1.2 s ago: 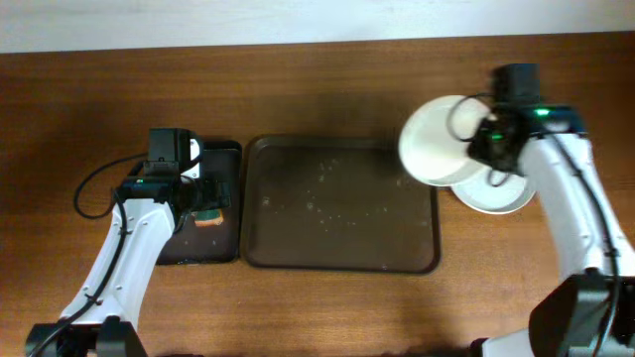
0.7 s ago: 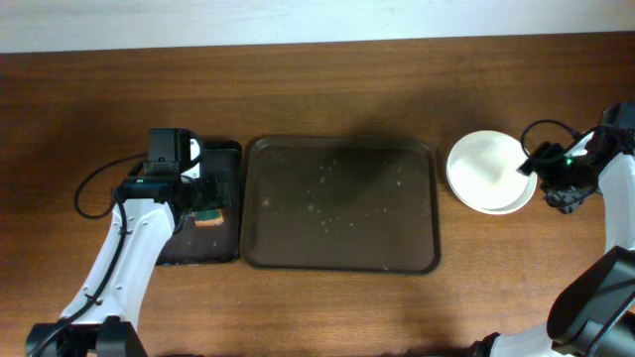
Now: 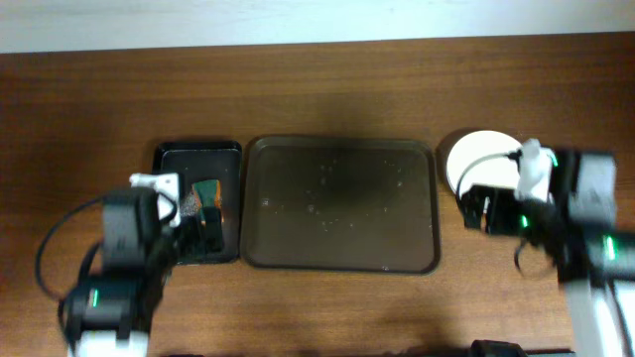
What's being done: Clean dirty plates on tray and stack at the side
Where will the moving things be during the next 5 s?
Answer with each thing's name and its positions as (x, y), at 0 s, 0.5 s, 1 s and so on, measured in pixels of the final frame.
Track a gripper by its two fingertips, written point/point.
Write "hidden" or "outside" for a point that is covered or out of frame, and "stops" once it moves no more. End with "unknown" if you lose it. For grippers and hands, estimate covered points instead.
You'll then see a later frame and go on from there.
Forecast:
robot's left gripper: (166, 220)/(220, 214) (154, 231)/(211, 226) (154, 232)/(212, 227) (154, 232)/(212, 227) (144, 235)/(203, 228) (165, 225)/(219, 224) stops
robot's right gripper: (463, 197)/(515, 202) (480, 221)/(539, 222) (447, 211)/(504, 198) (434, 221)/(485, 210) stops

